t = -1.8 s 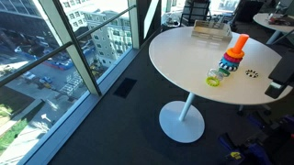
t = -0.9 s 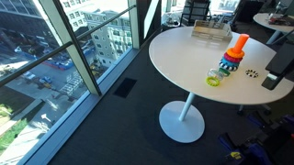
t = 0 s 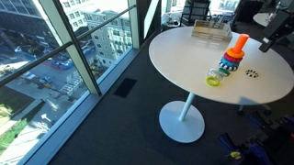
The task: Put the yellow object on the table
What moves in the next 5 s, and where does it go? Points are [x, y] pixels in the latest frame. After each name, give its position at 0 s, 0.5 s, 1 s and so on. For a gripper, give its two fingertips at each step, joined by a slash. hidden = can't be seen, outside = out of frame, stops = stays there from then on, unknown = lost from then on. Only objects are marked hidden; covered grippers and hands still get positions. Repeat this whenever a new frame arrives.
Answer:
gripper: [291, 50]/[263, 52] [292, 40]/[263, 40] [281, 37]/[255, 36] [272, 43]/[248, 42] [271, 44]/[248, 43] [271, 44]/[248, 43] [269, 44]/[247, 43] [263, 45]/[242, 43] [253, 48]/[234, 46] [247, 50]/[229, 49] [247, 52]/[230, 50]

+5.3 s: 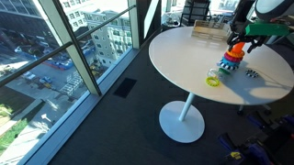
yellow-orange ring: [236, 53] [236, 53] [236, 53] [235, 51] [235, 48] [236, 43] [238, 38] [240, 34] [243, 30] stops
ring stacking toy with orange post: [234, 55] [234, 55] [234, 54] [233, 54] [232, 53] [231, 52] [231, 49] [232, 47] [233, 44] [230, 48] [226, 50]
gripper: [248, 52]/[230, 51] [248, 54]/[230, 53] [245, 55]/[228, 53] [241, 55]/[227, 53] [240, 53]/[228, 51] [240, 48]/[229, 46] [243, 41]/[232, 38] [248, 34]/[236, 31] stops

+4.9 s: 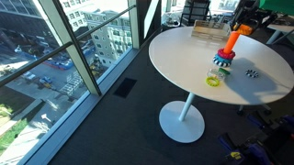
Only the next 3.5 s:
yellow-orange ring: [243, 29] [240, 29] [235, 31] [232, 37] [232, 45] [226, 53] [217, 58] [207, 64]
gripper: [250, 34]/[236, 31] [246, 33]/[235, 30] [240, 34]/[229, 32] [238, 41]/[227, 40] [237, 50]/[227, 49] [238, 51]/[227, 51] [241, 48]/[226, 48] [244, 48]/[227, 47]

